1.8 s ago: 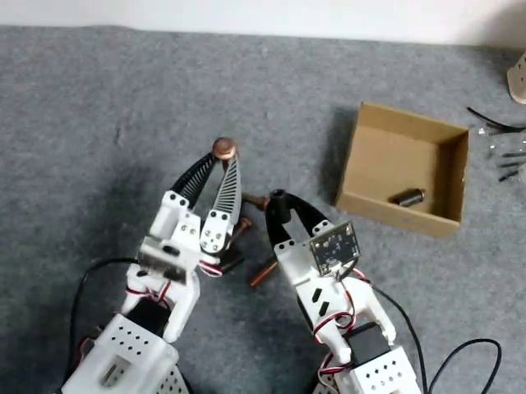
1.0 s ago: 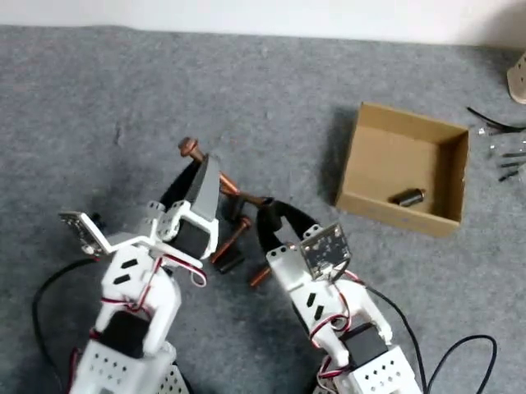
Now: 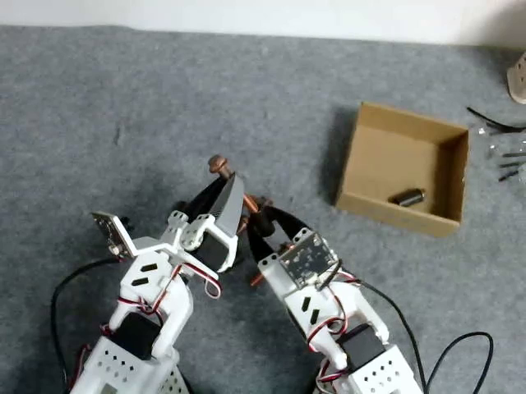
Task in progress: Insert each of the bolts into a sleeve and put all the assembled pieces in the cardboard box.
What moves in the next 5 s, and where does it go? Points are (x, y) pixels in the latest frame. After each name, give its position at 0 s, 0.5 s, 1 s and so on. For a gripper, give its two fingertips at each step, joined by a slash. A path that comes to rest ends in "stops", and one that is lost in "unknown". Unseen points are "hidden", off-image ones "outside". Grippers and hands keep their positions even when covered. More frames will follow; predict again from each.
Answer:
copper bolt: (235, 185) (234, 188) (242, 198) (251, 211) (256, 220) (268, 218) (288, 215) (328, 204) (354, 185) (357, 164) hidden
black sleeve: (261, 222) (260, 225) (261, 225) hidden hidden hidden (286, 213) (326, 202) (353, 184) (356, 161) hidden
left gripper: (225, 175)/(237, 173) (223, 177)/(234, 175) (233, 192)/(246, 189) (239, 199)/(261, 200) (238, 201)/(278, 209) (211, 191)/(262, 196) (173, 178)/(224, 172) (173, 190)/(189, 188) (170, 191)/(175, 191) (167, 196)/(172, 196) (163, 194)/(168, 194)
right gripper: (249, 218)/(267, 207) (247, 221)/(265, 209) (248, 221)/(266, 210) (248, 221)/(266, 210) (248, 221)/(266, 210) (258, 216)/(276, 206) (274, 209)/(291, 198) (315, 196)/(335, 190) (343, 181)/(363, 176) (366, 164)/(384, 165) (372, 176)/(388, 181)

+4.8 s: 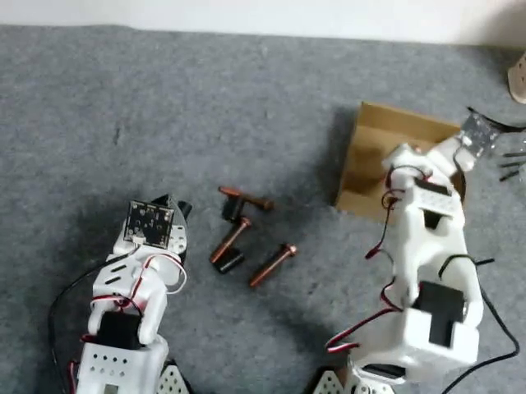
copper bolt: (231, 240) (231, 240) (231, 240) (231, 240) (231, 240) (231, 240) (232, 254) (235, 259) (238, 263) (238, 263) (249, 267)
black sleeve: (229, 260) (229, 260) (229, 260) (229, 260) (229, 260) (229, 260) (240, 271) (243, 273) (245, 275) (246, 276) (260, 275)
left gripper: (167, 195)/(172, 195) (158, 193)/(163, 194) (150, 192)/(155, 192) (145, 189)/(150, 189) stops
right gripper: (396, 167)/(411, 175) (337, 190)/(354, 191) (278, 214)/(297, 208) (239, 232)/(263, 225) (221, 238)/(247, 231) (224, 231)/(250, 230) (232, 240)/(257, 239) (234, 244)/(258, 242) (231, 250)/(256, 245) (232, 254)/(254, 249) (242, 256)/(257, 253)

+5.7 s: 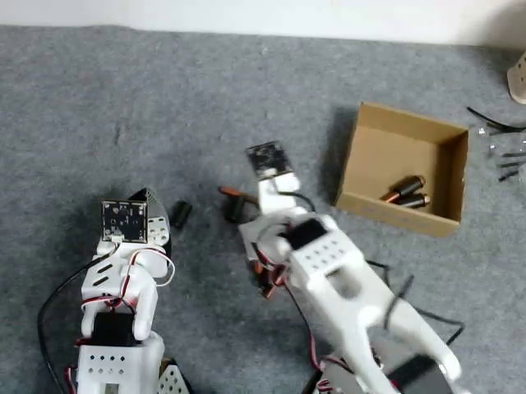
copper bolt: (261, 253) (290, 223) (303, 230) (303, 228) (303, 227) (302, 230) (298, 237) (301, 237) stops
left gripper: (145, 189)/(150, 189) (144, 186)/(149, 187) (162, 207)/(174, 209) (165, 205)/(189, 211) (166, 208)/(191, 216) (167, 210)/(189, 218) (170, 209)/(188, 216) (191, 225)/(205, 236) (213, 240)/(224, 255) (210, 231)/(222, 246) (192, 216)/(211, 228)
right gripper: (251, 244)/(268, 240) (279, 217)/(299, 213) (293, 222)/(313, 221) (293, 220)/(313, 218) (293, 219)/(313, 218) (291, 222)/(312, 220) (288, 229)/(308, 226) (291, 229)/(311, 227) stops

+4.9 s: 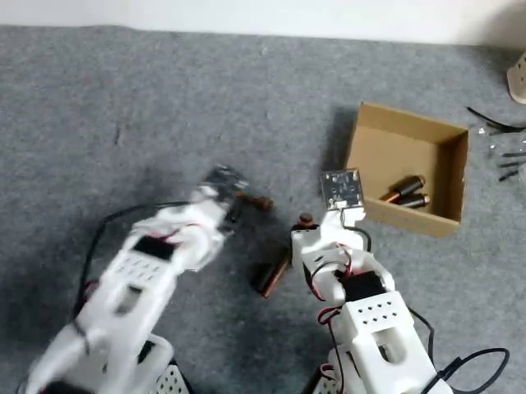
copper bolt: (305, 236) (296, 240) (283, 246) hidden (189, 236) stops
black sleeve: (233, 208) (233, 208) (233, 208) hidden (233, 208) (234, 208) (237, 210) (240, 212) (248, 217) (259, 211) (270, 209)
left gripper: (197, 222)/(214, 234) (163, 204)/(187, 209) (130, 198)/(155, 197) (119, 194)/(145, 191) (112, 192)/(137, 188) (111, 191)/(136, 187) (111, 191)/(136, 187) (111, 191)/(136, 187) (124, 195)/(147, 191) (153, 208)/(179, 207) (170, 223)/(198, 218)
right gripper: (294, 228)/(315, 226) (285, 232)/(305, 229) (235, 234)/(253, 228) (180, 227)/(197, 220) (175, 227)/(195, 219) (208, 200)/(231, 194) (218, 205)/(240, 200) (228, 210)/(250, 206) (238, 214)/(258, 210) (250, 208)/(269, 205) (260, 207)/(280, 203)

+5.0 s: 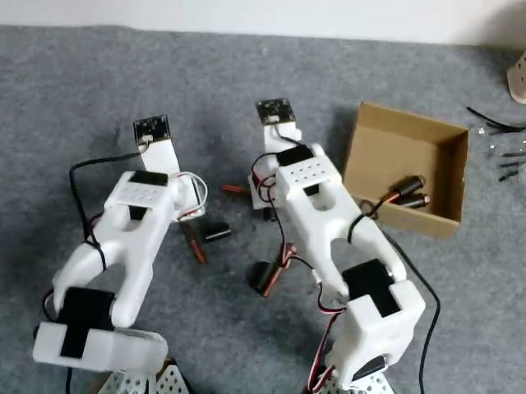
copper bolt: (189, 236) (190, 238) (191, 239) (196, 238) (197, 237) (188, 225) (180, 208) (171, 183) (208, 184) (221, 196) (230, 205)
black sleeve: (270, 209) (273, 206) (275, 204) (275, 204) (275, 204) hidden (259, 228) (249, 240) (240, 239) stops
left gripper: (169, 222)/(197, 218) (175, 228)/(202, 222) (177, 234)/(205, 229) (185, 233)/(205, 231) (190, 229)/(204, 229) (181, 218)/(197, 216) (175, 202)/(192, 198) (168, 177)/(183, 174) (201, 180)/(219, 177) (215, 191)/(232, 189) (222, 199)/(240, 198)
right gripper: (260, 207)/(279, 204) (263, 204)/(283, 201) (265, 203)/(284, 199) (265, 203)/(284, 199) (265, 203)/(284, 199) (272, 203)/(292, 199) (258, 217)/(277, 209) (237, 236)/(255, 224) (227, 234)/(242, 220) (227, 234)/(241, 220) (231, 232)/(246, 219)

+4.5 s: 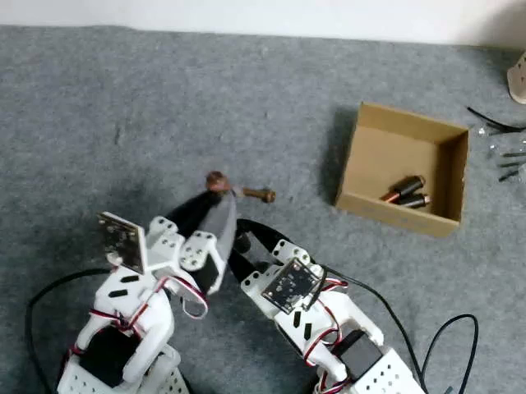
copper bolt: (222, 197) (231, 206) (240, 214) (246, 222) (249, 227) (249, 227) (279, 213) (308, 204) (337, 194) (374, 176) hidden
black sleeve: (239, 239) (242, 236) (245, 234) (248, 232) (248, 230) (249, 229) (278, 214) (307, 206) (336, 197) hidden hidden
left gripper: (215, 191)/(233, 190) (222, 199)/(240, 198) (229, 208)/(248, 207) (229, 208)/(258, 213) (218, 198)/(272, 217) (150, 188)/(205, 183) (157, 188)/(205, 185) (155, 183)/(184, 181) (153, 178)/(162, 177) (153, 176)/(158, 176) (153, 176)/(158, 176)
right gripper: (227, 234)/(241, 220) (231, 232)/(246, 219) (235, 230)/(252, 217) (237, 227)/(254, 215) (235, 226)/(251, 209) (235, 226)/(251, 209) (265, 209)/(284, 195) (296, 199)/(316, 189) (327, 189)/(349, 183) (369, 168)/(387, 172) (389, 160)/(406, 173)

